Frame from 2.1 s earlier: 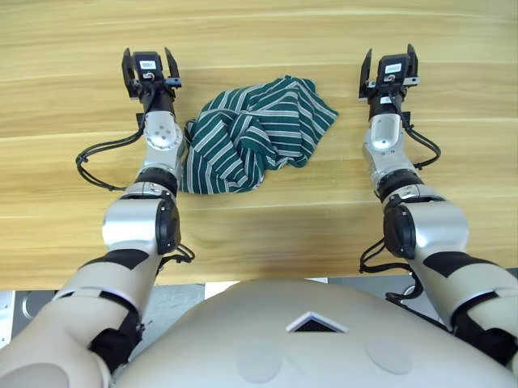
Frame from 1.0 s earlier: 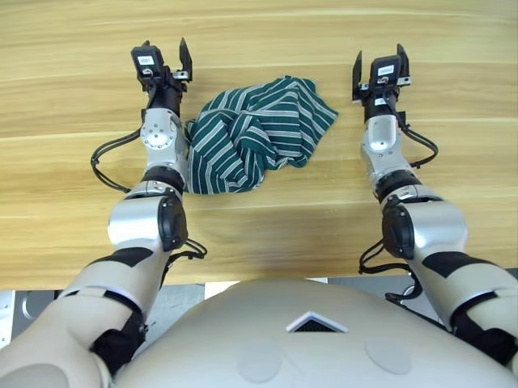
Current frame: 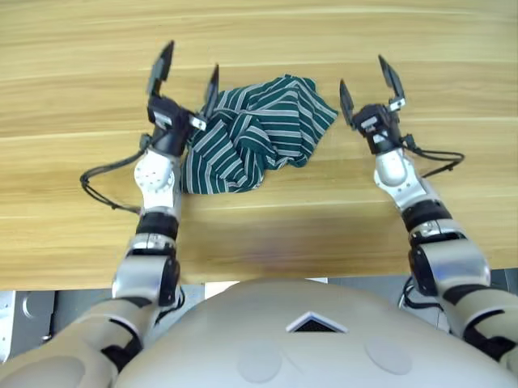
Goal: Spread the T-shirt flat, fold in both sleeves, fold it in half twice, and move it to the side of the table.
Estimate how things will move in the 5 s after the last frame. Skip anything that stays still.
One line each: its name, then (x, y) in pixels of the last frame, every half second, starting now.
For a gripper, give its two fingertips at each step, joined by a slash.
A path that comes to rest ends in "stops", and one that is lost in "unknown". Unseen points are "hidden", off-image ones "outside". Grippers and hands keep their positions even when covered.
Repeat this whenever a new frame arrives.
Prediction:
green striped T-shirt: (253, 133) (255, 135) (257, 137) (262, 143) (265, 147) (265, 147) (265, 147) (266, 147) (266, 146) (276, 153) (288, 122)
left gripper: (172, 40)/(218, 64) (204, 86)/(237, 114) (236, 131)/(256, 165) (231, 158)/(248, 193) (228, 181)/(240, 212) (240, 187)/(246, 216) (232, 178)/(236, 210) (229, 184)/(232, 208) (233, 191)/(234, 203) (224, 182)/(223, 189) (207, 168)/(209, 175)
right gripper: (379, 55)/(342, 78) (344, 90)/(320, 115) (310, 124)/(299, 151) (334, 110)/(316, 143) (355, 136)/(340, 167) (344, 157)/(337, 186) (338, 158)/(333, 179) (349, 162)/(347, 172) (355, 160)/(354, 167) (376, 144)/(375, 149) (413, 121)/(410, 127)

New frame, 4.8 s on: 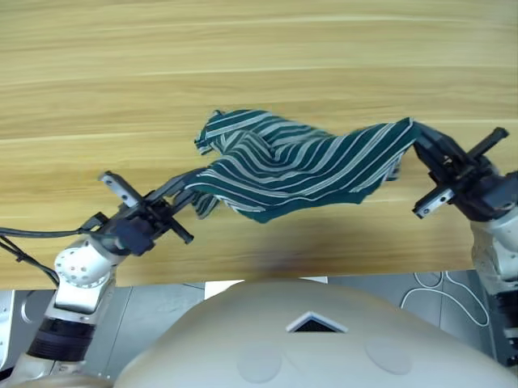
green striped T-shirt: (293, 164) (281, 58) (325, 7) (302, 55) (279, 104) (269, 123) stops
left gripper: (207, 168)/(209, 175) outside outside outside (206, 198)/(215, 211) (206, 180)/(213, 195) (206, 150)/(210, 168) (182, 154)/(192, 169) (194, 151)/(202, 167) (185, 143)/(197, 161) (194, 156)/(205, 173)
right gripper: (413, 121)/(410, 127) outside outside outside (362, 180)/(355, 192) (363, 163)/(355, 176) (366, 133)/(357, 149) (385, 133)/(376, 149) (359, 147)/(349, 167) (344, 165)/(333, 181) (352, 163)/(339, 178)

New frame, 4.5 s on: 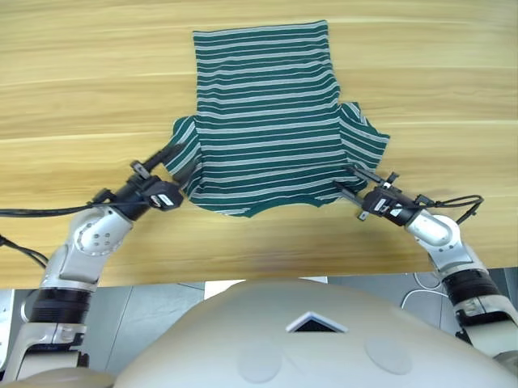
green striped T-shirt: (270, 126) (268, 125) (267, 125) (270, 124) (272, 124) (273, 124) (274, 123) (275, 120) (278, 120) (281, 118) (282, 118)
left gripper: (185, 143)/(197, 161) (194, 156)/(205, 173) (204, 169)/(213, 186) (158, 143)/(174, 160) (146, 140)/(158, 156) (166, 144)/(172, 160) (177, 135)/(181, 148) (188, 132)/(191, 139) (204, 124)/(206, 128) (233, 127)/(235, 131) (235, 116)/(238, 133)
right gripper: (344, 165)/(333, 181) (352, 163)/(339, 178) (360, 161)/(345, 176) (371, 144)/(356, 163) (417, 83)/(393, 104) (438, 54)/(410, 73) (433, 60)/(405, 78) (429, 65)/(402, 81) (419, 72)/(394, 88) (411, 75)/(387, 91) (403, 80)/(380, 96)

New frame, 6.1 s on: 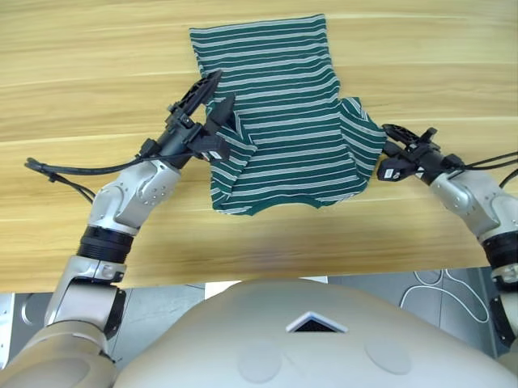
green striped T-shirt: (280, 118) (279, 118) (278, 117) (276, 116) (274, 116) (273, 116) (273, 117) (273, 118) (272, 114) (270, 107) (269, 100)
left gripper: (222, 70)/(235, 93) (224, 77)/(236, 101) (224, 84)/(236, 107) (227, 98)/(237, 119) (235, 118)/(242, 138) (244, 137)/(247, 158) (235, 153)/(237, 176) (226, 168)/(228, 195) (219, 157)/(220, 181) (212, 129)/(214, 145) (206, 100)/(208, 108)
right gripper: (382, 125)/(378, 142) (376, 125)/(375, 131) (366, 122)/(365, 127) (352, 122)/(350, 128) (336, 129)/(333, 139) (321, 136)/(317, 150) (335, 149)/(332, 165) (350, 163)/(347, 179) (354, 155)/(352, 169) (352, 132)/(350, 143) (350, 110)/(349, 117)

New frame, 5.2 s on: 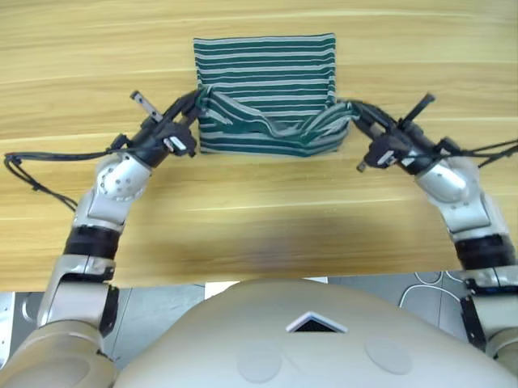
green striped T-shirt: (268, 97) (267, 81) (266, 77) (264, 79) (270, 103) (280, 126) (275, 129) (263, 142) (264, 157) (266, 152) (286, 133)
left gripper: (203, 89)/(206, 94) (205, 38)/(208, 43) (197, 27)/(212, 39) (130, 11)/(157, 21) (136, 9)/(166, 25) (213, 50)/(230, 75) (238, 95)/(244, 121) (204, 84)/(219, 112) (183, 68)/(206, 101) (162, 54)/(190, 86) (192, 95)/(209, 123)
right gripper: (350, 101)/(348, 107) (340, 23)/(337, 28) (332, 4)/(322, 19) (270, 51)/(268, 74) (328, 82)/(315, 107) (384, 87)/(358, 114) (296, 114)/(285, 141) (262, 145)/(260, 169) (267, 162)/(265, 186) (285, 166)/(283, 190) (322, 121)/(313, 148)

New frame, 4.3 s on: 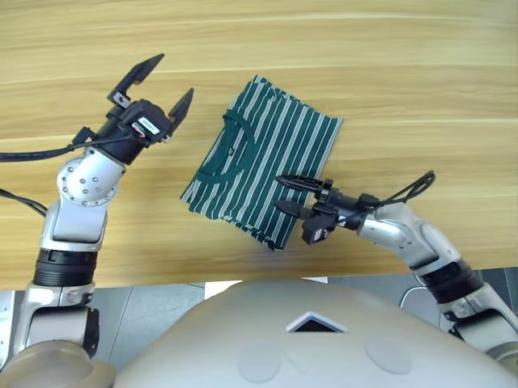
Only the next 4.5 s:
green striped T-shirt: (264, 162) (274, 138) (298, 129) (298, 129) (298, 129) (297, 129) (295, 129) (293, 132) (290, 137) (288, 140)
left gripper: (164, 53)/(193, 87) (170, 68)/(194, 98) (218, 124)/(228, 150) (240, 131)/(245, 157) (260, 118)/(263, 145) (280, 122)/(280, 149) (287, 166)/(283, 192) (269, 166)/(265, 191) (229, 139)/(234, 166) (219, 153)/(224, 180)
right gripper: (274, 178)/(272, 203) (305, 143)/(300, 167) (342, 102)/(329, 131) (359, 117)/(347, 142) (365, 123)/(353, 147) (350, 131)/(338, 156) (339, 144)/(326, 170) (344, 136)/(324, 166) (365, 153)/(350, 179) (355, 169)/(349, 194)

